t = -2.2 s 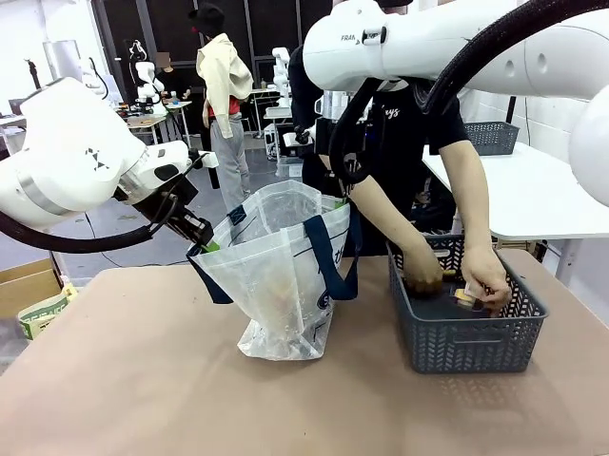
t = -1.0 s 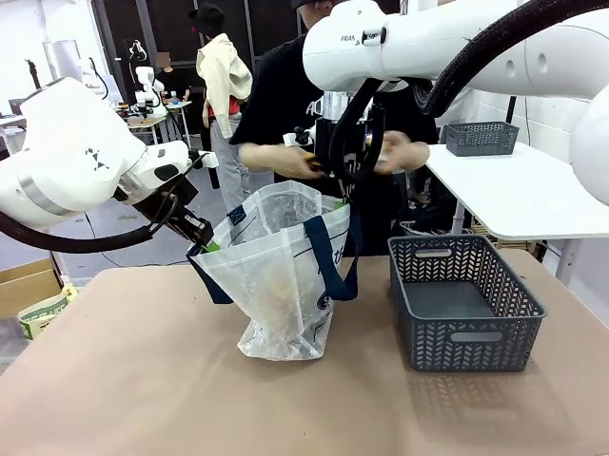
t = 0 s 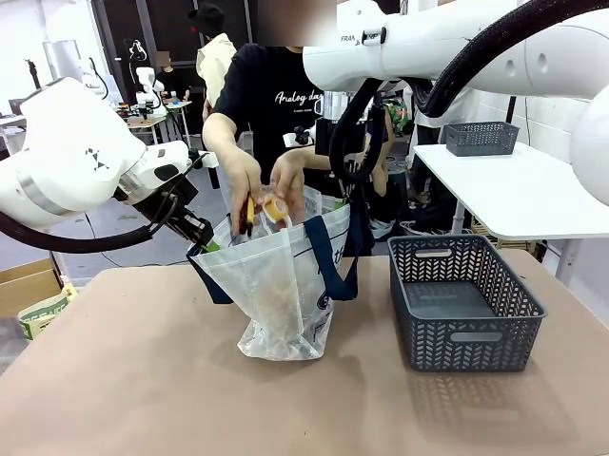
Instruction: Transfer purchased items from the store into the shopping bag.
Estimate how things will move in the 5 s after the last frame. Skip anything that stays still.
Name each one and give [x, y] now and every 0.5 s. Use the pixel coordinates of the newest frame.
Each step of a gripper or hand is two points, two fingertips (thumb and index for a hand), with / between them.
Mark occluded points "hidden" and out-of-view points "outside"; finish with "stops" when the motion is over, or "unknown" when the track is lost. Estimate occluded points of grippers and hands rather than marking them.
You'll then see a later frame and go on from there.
dark gray perforated basket: [464, 304] [464, 304] [464, 304] [464, 304] [464, 304] [464, 304] [464, 304] [464, 304] [456, 287] [438, 245] [430, 211]
yellow and black utility knife: [249, 215] [263, 256] [277, 296] stops
hand on the left: [259, 202]/[238, 230] [257, 189]/[241, 215] [255, 156]/[251, 186] [268, 193]/[262, 214] [276, 216]/[269, 232] [277, 216]/[270, 231] [274, 214]/[267, 229] [265, 215]/[259, 230] [269, 215]/[265, 231] [341, 194]/[343, 212] [368, 190]/[372, 217]
hand on the right: [275, 193]/[280, 211] [270, 173]/[263, 192] [293, 140]/[282, 157] [356, 202]/[357, 217] [401, 240]/[409, 253] [406, 241]/[413, 254] [406, 238]/[412, 252] [433, 234]/[435, 252] [429, 222]/[441, 239] [411, 195]/[421, 211] [396, 178]/[407, 191]

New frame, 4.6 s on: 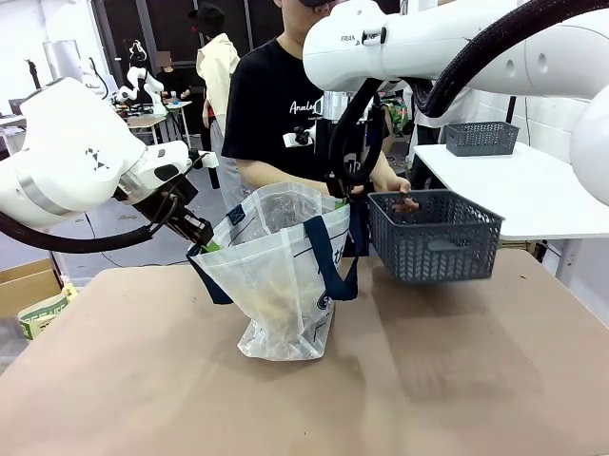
translucent shopping bag with navy handles: [279, 267] [279, 267] [279, 267] [278, 267] [280, 272] [283, 277] [285, 279] [285, 277] [285, 275] [275, 269] [276, 271]
dark gray perforated basket: [434, 236] [429, 205] [464, 183] [491, 170] [518, 171] [545, 173] [548, 174] stops
hand on the left: [359, 189]/[362, 207] [370, 190]/[375, 219] [408, 171]/[420, 194] [447, 161]/[465, 179] [487, 162]/[505, 177] [527, 163]/[544, 176] [529, 161]/[546, 175] [512, 167]/[520, 179] [495, 174]/[494, 182] [434, 232]/[428, 241] [436, 243]/[430, 253]
hand on the right: [406, 189]/[416, 205] [394, 176]/[405, 187] [417, 161]/[423, 172] [441, 150]/[447, 162] [471, 152]/[478, 163] [502, 154]/[508, 165] [498, 156]/[502, 171] [470, 155]/[474, 167] [442, 155]/[447, 163] outside outside
robot's left gripper: [215, 252]/[215, 252] [215, 252]/[215, 252] [217, 251]/[216, 251] [231, 242]/[230, 242] [244, 236]/[243, 236] [263, 237]/[262, 237] [264, 232]/[264, 232] [265, 235]/[264, 235] [263, 228]/[262, 228] [267, 226]/[266, 226] [270, 231]/[269, 231]
robot's right gripper: [340, 215]/[340, 215] [340, 215]/[340, 215] [336, 214]/[336, 214] [319, 213]/[319, 214] [305, 219]/[304, 219] [285, 216]/[285, 216] [289, 216]/[289, 216] [286, 214]/[285, 215] [282, 212]/[281, 212] [272, 211]/[272, 211] [272, 209]/[272, 209]

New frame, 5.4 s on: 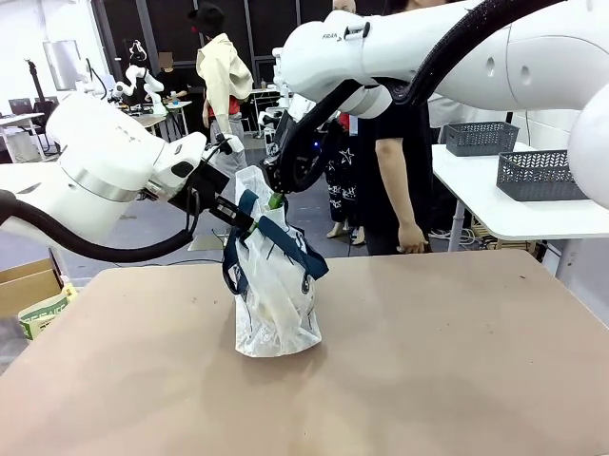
dark gray perforated basket: [481, 139] [481, 139] [482, 139] [484, 140] [491, 148] [509, 154] [515, 155] stops
hand on the left: [426, 243]/[421, 254] [429, 248]/[413, 252] [425, 249]/[406, 252] [421, 248]/[401, 251] [424, 247]/[405, 251] [417, 247]/[398, 251] stops
hand on the right: outside outside outside [465, 131]/[459, 144] [470, 139]/[464, 153] [482, 143]/[478, 160] [488, 144]/[483, 162] [456, 162]/[451, 173] outside outside outside
robot's left gripper: [264, 235]/[264, 234] [266, 236]/[266, 235] [268, 236]/[267, 236] [273, 234]/[270, 231] [280, 231]/[270, 224] [283, 218]/[272, 214] [287, 215]/[274, 216] [292, 212]/[276, 214] [284, 209]/[266, 211] [268, 206]/[246, 210] [263, 213]/[239, 218]
robot's right gripper: [273, 208]/[272, 208] [272, 209]/[271, 209] [270, 210]/[269, 210] [267, 210]/[266, 210] [267, 213]/[266, 212] [265, 214]/[264, 214] stops

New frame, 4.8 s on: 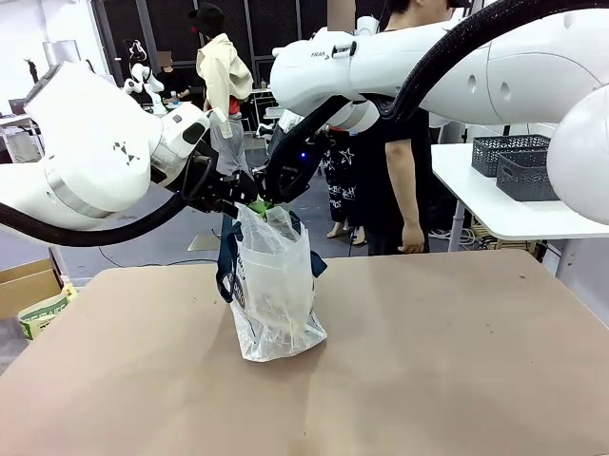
hand on the left: [418, 245]/[399, 249] [413, 246]/[395, 250] [392, 238]/[384, 247] [364, 227]/[368, 242] [360, 223]/[362, 235] [363, 221]/[364, 235] [365, 222]/[366, 236] [367, 225]/[368, 238] [369, 228]/[370, 241] [371, 231]/[373, 244] [374, 234]/[375, 247]
hand on the right: outside outside outside outside [356, 205]/[358, 215] [357, 205]/[357, 215] [359, 206]/[358, 217] [362, 208]/[361, 219] [364, 211]/[363, 223] [365, 214]/[364, 226] [367, 218]/[365, 230]
robot's left gripper: [262, 210]/[238, 215] [262, 213]/[239, 218] [261, 217]/[237, 224] [264, 213]/[240, 220] [267, 222]/[259, 225] [274, 211]/[273, 212] [282, 204]/[265, 215] [294, 212]/[263, 230] [305, 215]/[272, 233] [306, 217]/[274, 235] [308, 205]/[277, 225]

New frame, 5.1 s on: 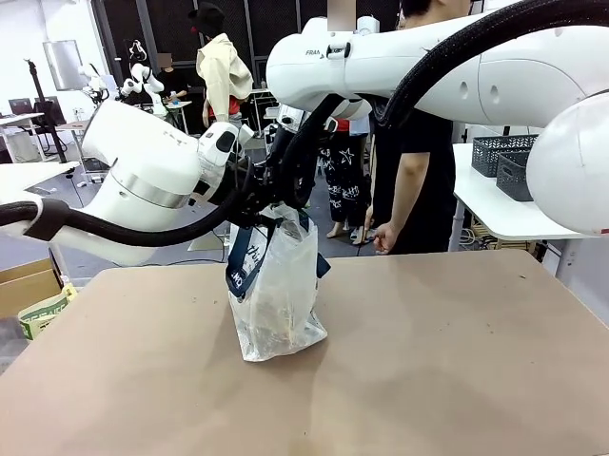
translucent shopping bag with navy handles: [276, 278] [276, 281] [275, 283] [276, 282] [274, 282] [266, 284] [261, 285] stops
robot's left gripper: [309, 206]/[279, 226] [311, 218]/[281, 237] [307, 221]/[280, 236] [301, 226]/[284, 234] [288, 230]/[285, 232] [273, 228]/[273, 228] stops
robot's right gripper: [271, 214]/[270, 214] [271, 214]/[270, 214] [271, 214]/[270, 214] [271, 215]/[270, 215] [271, 215]/[270, 215] [264, 216]/[263, 215] [260, 216]/[259, 216] [261, 216]/[259, 216] [276, 205]/[252, 197] [317, 185]/[276, 172] [350, 157]/[322, 159]

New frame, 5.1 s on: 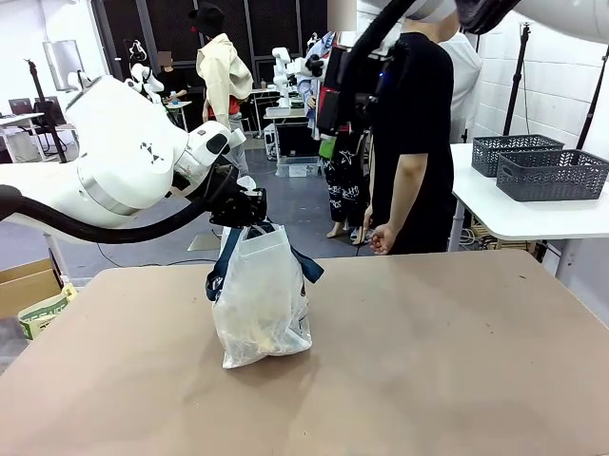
translucent shopping bag with navy handles: [261, 285] [252, 282] [242, 279] [208, 277] [157, 274] [116, 275] [97, 278] [104, 278] [98, 275] [77, 273] [66, 277]
robot's left gripper: [270, 231]/[269, 231] [270, 231]/[269, 231] [257, 225]/[256, 225] [215, 199]/[214, 199] [166, 198]/[165, 198] [114, 206]/[114, 206] [104, 213]/[104, 213] [108, 223]/[107, 223] [94, 209]/[94, 209] [71, 218]/[72, 218] [65, 231]/[65, 230]
robot's right gripper: [350, 150]/[326, 153] [352, 162]/[335, 159] [349, 152]/[332, 150] stops

